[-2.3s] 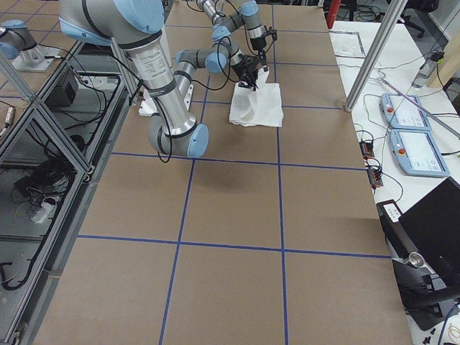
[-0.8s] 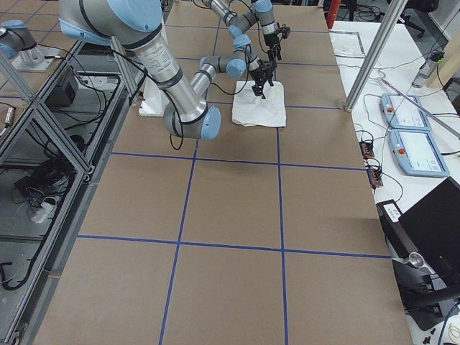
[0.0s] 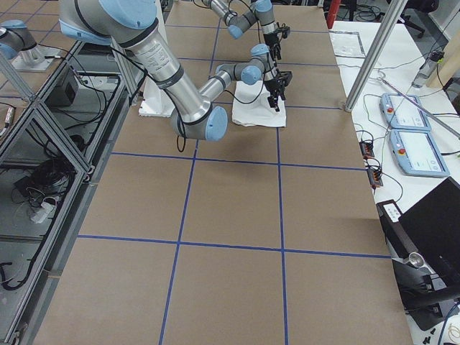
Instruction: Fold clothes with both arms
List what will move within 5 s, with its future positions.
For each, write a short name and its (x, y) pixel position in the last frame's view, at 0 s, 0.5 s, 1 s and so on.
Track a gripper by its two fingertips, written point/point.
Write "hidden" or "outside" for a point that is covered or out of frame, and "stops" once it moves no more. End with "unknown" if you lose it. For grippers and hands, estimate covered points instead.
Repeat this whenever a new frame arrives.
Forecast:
robot's right gripper: (284, 100)/(278, 111) (281, 109)/(278, 117) (280, 111)/(278, 116) (278, 111)/(277, 115) (277, 112)/(277, 113) (284, 116)/(283, 116) (287, 99)/(283, 106) (270, 95)/(266, 105) (260, 101)/(257, 110) (273, 106)/(271, 115) (291, 109)/(289, 117)

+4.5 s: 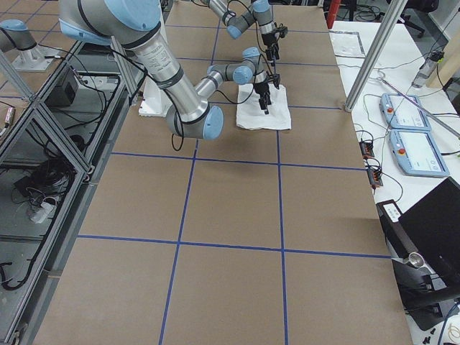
robot's left gripper: (278, 61)/(273, 67) (277, 61)/(273, 67) (277, 61)/(273, 67) (277, 60)/(273, 67) (277, 60)/(274, 67) (277, 60)/(274, 66) (274, 54)/(269, 60) (263, 31)/(257, 39) (264, 7)/(256, 15) outside/(253, 4) outside/(248, 1)
robot's right gripper: (273, 106)/(271, 115) (291, 109)/(289, 117) (287, 94)/(282, 104) (281, 100)/(276, 110) (293, 104)/(288, 115) (300, 105)/(297, 116) (296, 100)/(294, 110) (290, 112)/(292, 124) (280, 151)/(286, 167) (255, 195)/(257, 215) (225, 217)/(223, 241)

